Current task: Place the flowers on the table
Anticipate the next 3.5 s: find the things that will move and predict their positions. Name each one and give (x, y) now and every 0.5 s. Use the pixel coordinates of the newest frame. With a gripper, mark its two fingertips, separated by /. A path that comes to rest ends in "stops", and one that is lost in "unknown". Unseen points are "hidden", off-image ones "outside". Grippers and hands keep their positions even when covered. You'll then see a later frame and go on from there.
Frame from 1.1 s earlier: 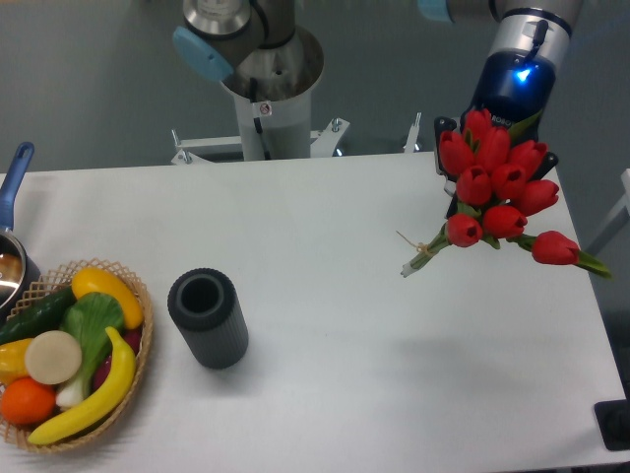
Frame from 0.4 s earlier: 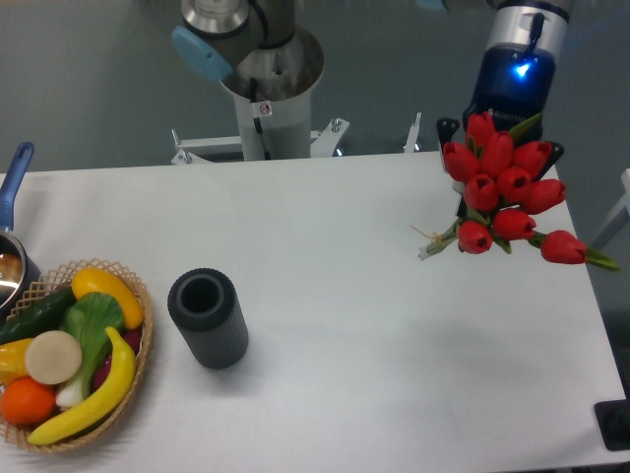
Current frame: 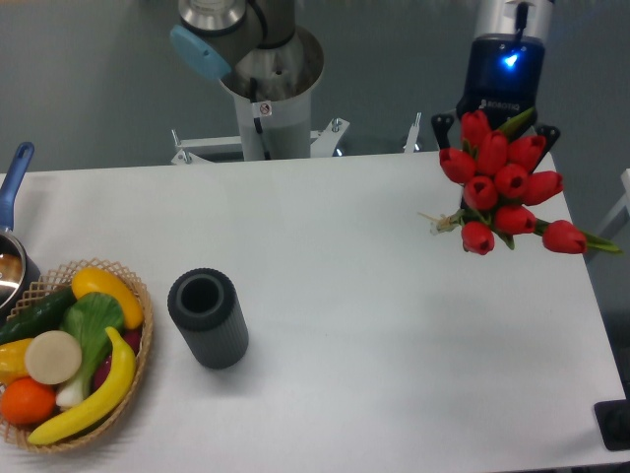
red tulip bouquet: (506, 186) (470, 234) (413, 294) (400, 328) (394, 340) (391, 344) (378, 338) (367, 333)
gripper: (495, 205)/(464, 201) (473, 225)/(445, 225) (428, 274)/(405, 270) (412, 319)/(392, 312) (406, 337)/(380, 326) (428, 328)/(377, 311) (480, 266)/(417, 251) (502, 193)/(445, 168)

